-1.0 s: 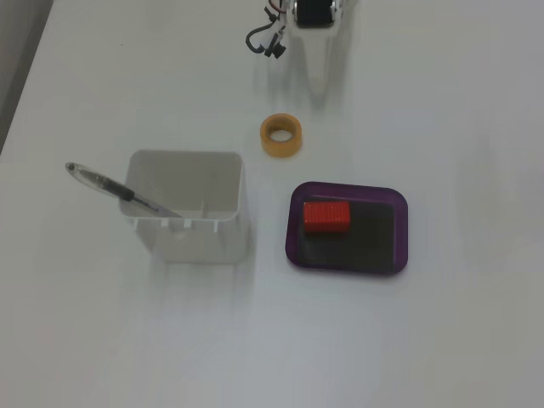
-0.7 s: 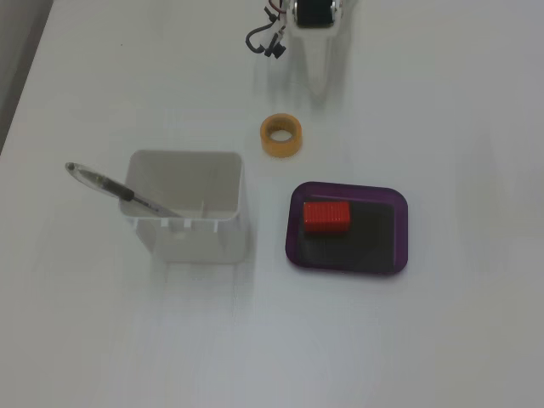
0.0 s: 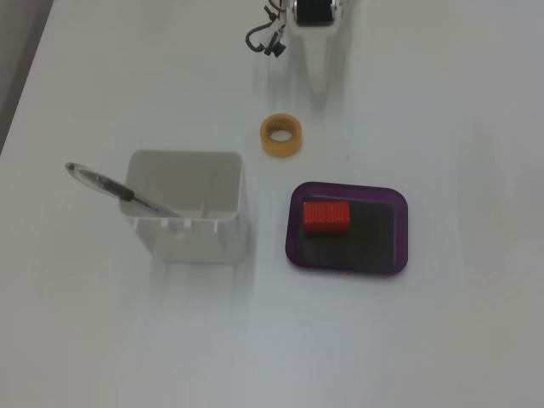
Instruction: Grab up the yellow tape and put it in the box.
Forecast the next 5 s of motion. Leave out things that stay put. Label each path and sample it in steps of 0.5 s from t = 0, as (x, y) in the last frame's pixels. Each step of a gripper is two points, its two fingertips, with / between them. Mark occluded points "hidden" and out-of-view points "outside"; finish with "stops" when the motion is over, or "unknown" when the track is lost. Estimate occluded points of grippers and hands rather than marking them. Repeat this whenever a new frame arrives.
yellow tape roll: (281, 135) (281, 135) (281, 135) (281, 135) (284, 130) (315, 115) (390, 149) (397, 203) (379, 225) (377, 221) (374, 220)
gripper: (317, 83)/(317, 83) (315, 74)/(315, 78) (294, 94)/(291, 113) (282, 101)/(277, 119) (285, 108)/(281, 122) (322, 89)/(322, 90) (408, 101)/(408, 101) (388, 198)/(388, 198) (378, 207)/(378, 208) (377, 203)/(377, 204) (378, 182)/(387, 205)

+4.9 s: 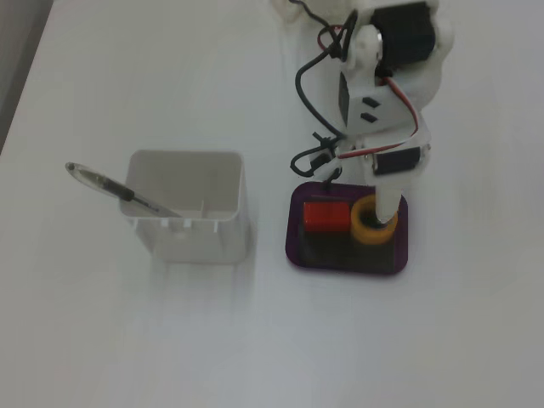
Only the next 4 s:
gripper: (374, 188)/(381, 205) (399, 112)/(413, 127) (363, 28)/(372, 43) (343, 44)/(349, 59) (314, 79)/(313, 81) (313, 94)/(312, 97) (313, 92)/(313, 93) stops

